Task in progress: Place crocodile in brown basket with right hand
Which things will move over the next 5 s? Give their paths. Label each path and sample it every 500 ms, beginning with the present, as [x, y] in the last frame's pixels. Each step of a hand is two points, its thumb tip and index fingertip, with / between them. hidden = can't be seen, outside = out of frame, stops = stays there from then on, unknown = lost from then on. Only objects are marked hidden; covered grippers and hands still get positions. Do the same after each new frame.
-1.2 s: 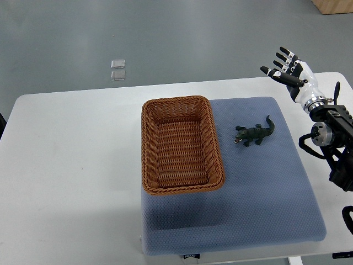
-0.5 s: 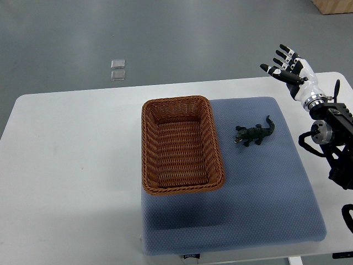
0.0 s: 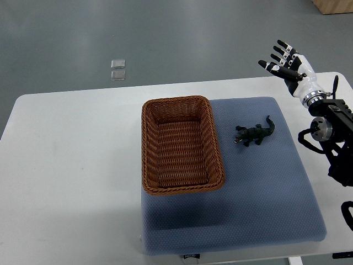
dark toy crocodile: [255, 133] [255, 133] [255, 133] [255, 133] [255, 133] [255, 133] [255, 133] [254, 133] [252, 132] [253, 126] [233, 108]
white and black robot hand: [259, 62]/[279, 41] [259, 61]/[278, 40] [249, 74]/[264, 44] [239, 122]/[228, 83] [254, 150]/[226, 120] [261, 147]/[232, 119] [262, 146]/[233, 119] [260, 147]/[233, 123] [257, 145]/[235, 126] [257, 140]/[238, 121] [239, 123]/[221, 102]

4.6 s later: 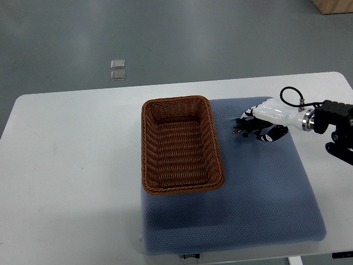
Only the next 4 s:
dark toy crocodile: [253, 124] [227, 104] [196, 104] [176, 126] [183, 135] [185, 141] stops
white and black robot hand: [258, 138]/[239, 119] [233, 118]/[217, 98] [203, 117]/[184, 98] [185, 137]/[161, 123] [196, 133]/[177, 112] [208, 107]/[196, 68] [231, 85]/[235, 45] [251, 76]/[266, 47] [258, 77]/[275, 56]

